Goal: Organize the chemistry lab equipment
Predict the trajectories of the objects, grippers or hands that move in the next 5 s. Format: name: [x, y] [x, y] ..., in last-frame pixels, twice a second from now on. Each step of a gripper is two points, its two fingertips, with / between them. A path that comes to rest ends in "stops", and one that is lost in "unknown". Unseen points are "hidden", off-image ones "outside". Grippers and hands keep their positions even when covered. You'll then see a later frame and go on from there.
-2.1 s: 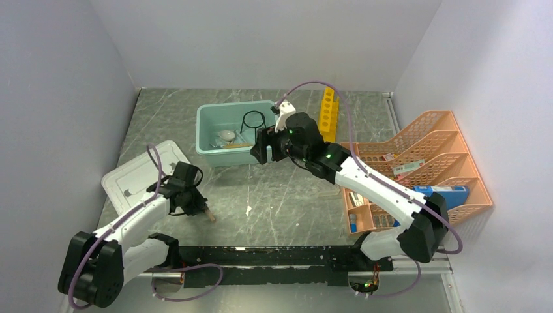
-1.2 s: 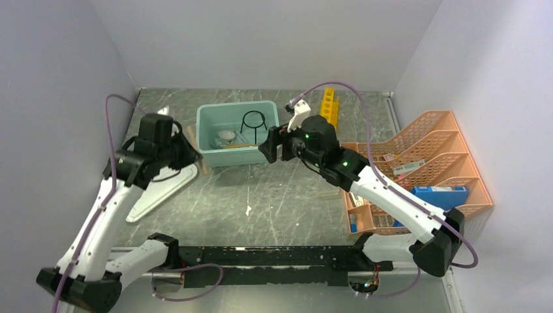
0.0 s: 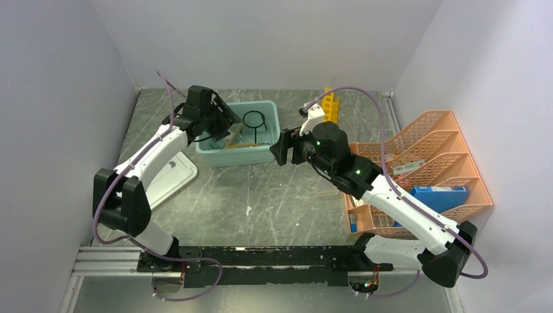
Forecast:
white plastic bin lid: [149, 179] [149, 179] [149, 179] [149, 179] [150, 178] [150, 176] [147, 167] [143, 146] [140, 118] [159, 115] [169, 117]
robot's left gripper: [231, 133]/[242, 121] [195, 114]/[212, 105] [163, 137]/[181, 129] [175, 151]/[186, 146] [179, 153]/[186, 150] [184, 150]/[184, 150] [177, 138]/[177, 138] [168, 113]/[168, 112] [161, 88]/[161, 88] [173, 91]/[174, 91] [177, 91]/[177, 91]
robot's right gripper: [271, 147]/[291, 140] [268, 151]/[288, 144] [268, 155]/[287, 147] [270, 159]/[289, 152] [270, 160]/[289, 152] [270, 159]/[289, 152] [271, 159]/[289, 151] [257, 157]/[273, 147] [209, 170]/[224, 144] [177, 160]/[196, 135] [161, 147]/[180, 131]

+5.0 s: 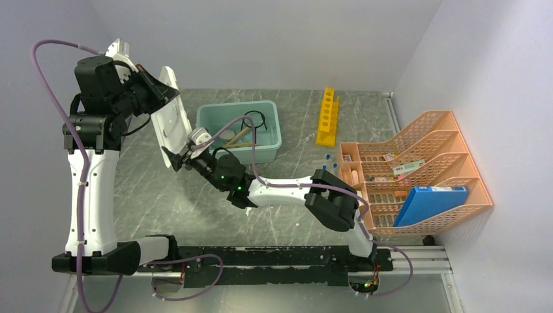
white plastic bin lid: [170, 118] [175, 107] [189, 97] [235, 95] [254, 101] [250, 105] [243, 104] [235, 106] [237, 114] [239, 123] [239, 125]
robot's left gripper: [177, 91]/[177, 91] [160, 84]/[171, 77] [160, 71]/[174, 61] [203, 92]/[211, 81] [220, 110]/[229, 101] [230, 115]/[231, 113] [225, 109]/[226, 108] [216, 110]/[216, 109] [217, 122]/[217, 120] [215, 129]/[217, 121] [199, 131]/[207, 122]
robot's right gripper: [162, 146]/[180, 132] [181, 128]/[184, 126] [205, 111]/[209, 108] [246, 111]/[249, 109] [251, 116]/[252, 114] [244, 122]/[245, 120] [248, 135]/[259, 122] [247, 162]/[267, 138] [262, 175]/[282, 153] [266, 180]/[285, 160] [266, 180]/[285, 160]

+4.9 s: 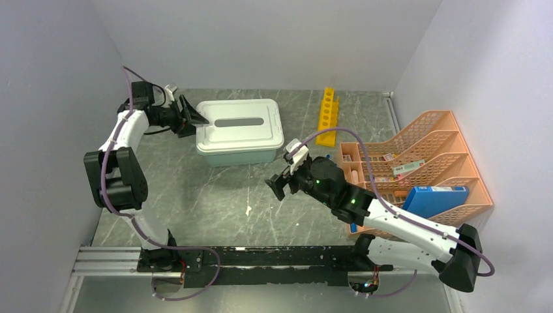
robot's left gripper: [201, 132]/[209, 123] [186, 135]/[197, 128] [195, 126]/[209, 120] [188, 124]/[208, 118] [188, 128]/[209, 122] [190, 133]/[210, 126] [195, 136]/[211, 130] [195, 136]/[213, 129] [187, 124]/[208, 118] [196, 116]/[221, 116] [213, 146]/[234, 156]
robot's right gripper: [266, 179]/[285, 160] [260, 163]/[282, 147] [258, 133]/[282, 130] [264, 117]/[286, 119] [260, 118]/[280, 119] [257, 119]/[276, 120] [261, 121]/[276, 121] [262, 121]/[276, 122] [264, 121]/[286, 121] [281, 129]/[306, 130] [307, 150]/[332, 152]

